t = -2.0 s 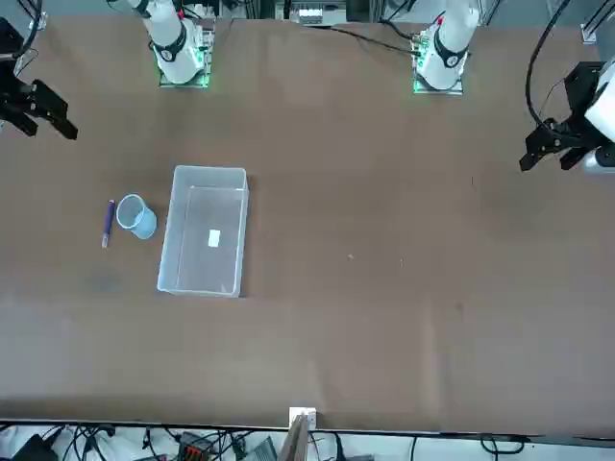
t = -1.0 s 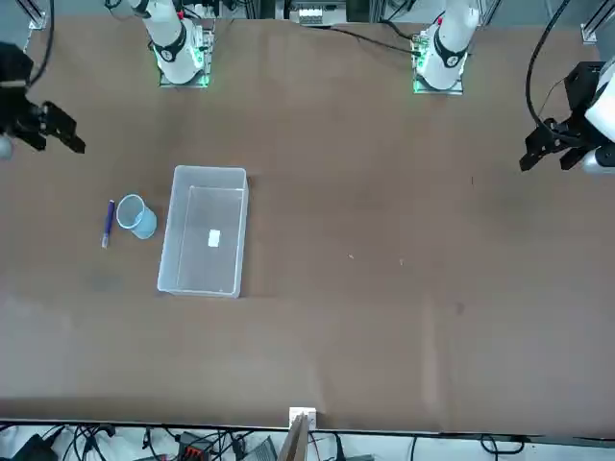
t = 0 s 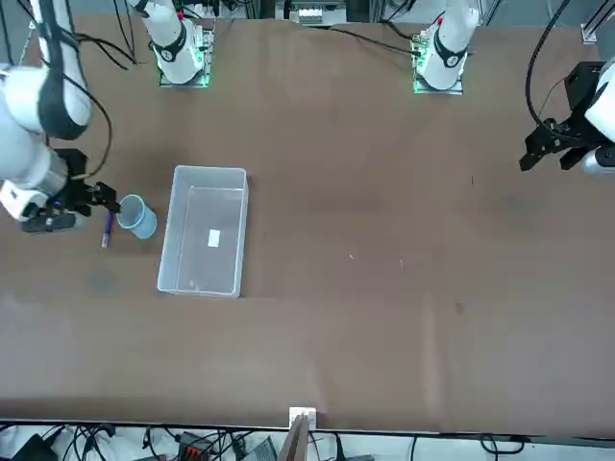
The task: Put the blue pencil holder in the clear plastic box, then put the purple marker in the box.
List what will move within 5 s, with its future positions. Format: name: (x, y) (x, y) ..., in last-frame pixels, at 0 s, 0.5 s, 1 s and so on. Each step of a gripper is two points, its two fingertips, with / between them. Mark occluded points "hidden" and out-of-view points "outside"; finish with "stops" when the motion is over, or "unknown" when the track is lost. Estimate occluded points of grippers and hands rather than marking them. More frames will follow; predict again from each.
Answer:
blue pencil holder: (136, 216) (136, 216) (136, 216) (135, 217) (128, 219) (122, 220) (158, 228) (206, 232) (219, 237) stops
left gripper: (118, 210)/(89, 213) (134, 214)/(110, 218) (130, 214)/(109, 217) (128, 216)/(115, 218) (120, 218)/(111, 219) (112, 219)/(106, 221) (149, 227)/(144, 228) (198, 231)/(193, 232) (213, 236)/(208, 237) stops

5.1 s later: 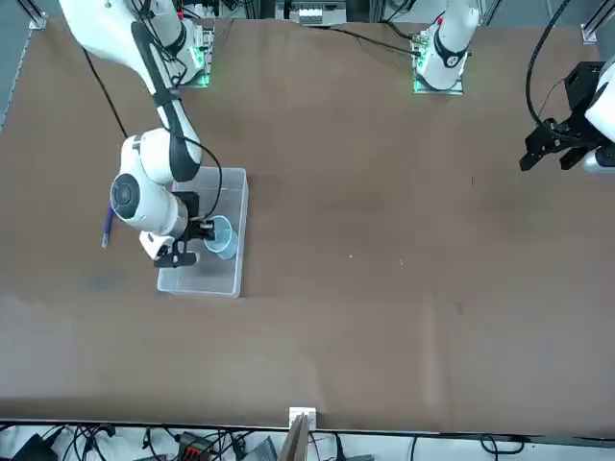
left gripper: (214, 236)/(210, 237) (216, 237)/(212, 238) (206, 237)/(196, 238) (183, 236)/(164, 237) (160, 235)/(135, 235) (138, 233)/(115, 232) (117, 231)/(95, 228) (109, 228)/(92, 226) (114, 226)/(102, 225) stops

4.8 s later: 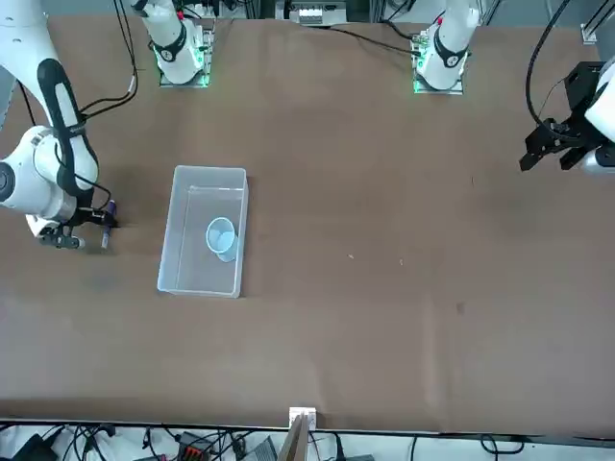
purple marker: (108, 224) (105, 223) (103, 223) (98, 217) (123, 212) (172, 211) (178, 218) (186, 228) (193, 233) stops
left gripper: (116, 226)/(107, 225) (113, 224)/(105, 224) (110, 223)/(103, 222) (105, 216)/(98, 216) (129, 211)/(122, 211) (179, 210)/(172, 210) (185, 217)/(178, 217) (193, 226)/(186, 226) (200, 231)/(193, 231) (203, 233)/(194, 233) (207, 238)/(190, 237)

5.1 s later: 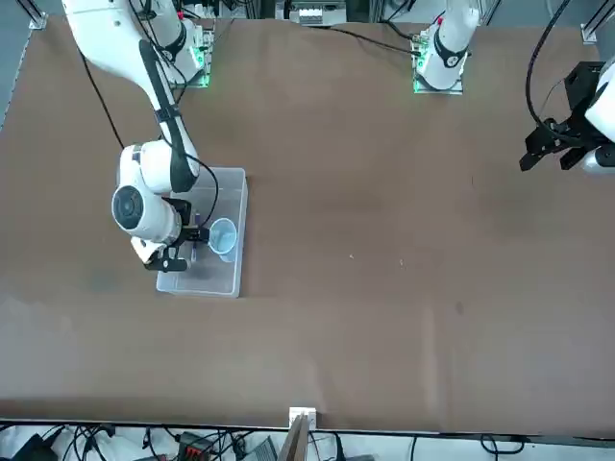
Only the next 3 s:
left gripper: (209, 239)/(189, 238) (198, 234)/(179, 233) (172, 233)/(144, 230) (115, 206)/(79, 205) (78, 175)/(39, 176) (59, 154)/(18, 152) (63, 138)/(22, 135)

